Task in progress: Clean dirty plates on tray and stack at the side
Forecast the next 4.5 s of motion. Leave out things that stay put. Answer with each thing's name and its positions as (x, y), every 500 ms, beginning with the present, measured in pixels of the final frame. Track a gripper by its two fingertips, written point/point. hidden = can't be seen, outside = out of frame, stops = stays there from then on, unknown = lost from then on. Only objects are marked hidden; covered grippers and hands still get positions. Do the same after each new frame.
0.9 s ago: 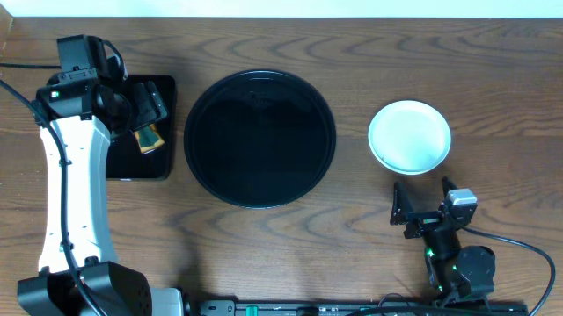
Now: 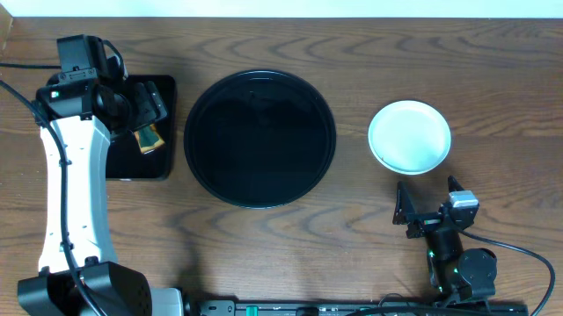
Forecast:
robot's left gripper: (127, 124)/(162, 107) (126, 124)/(162, 107) (128, 117)/(172, 113) (148, 165)/(189, 165) (152, 180)/(192, 179) stops

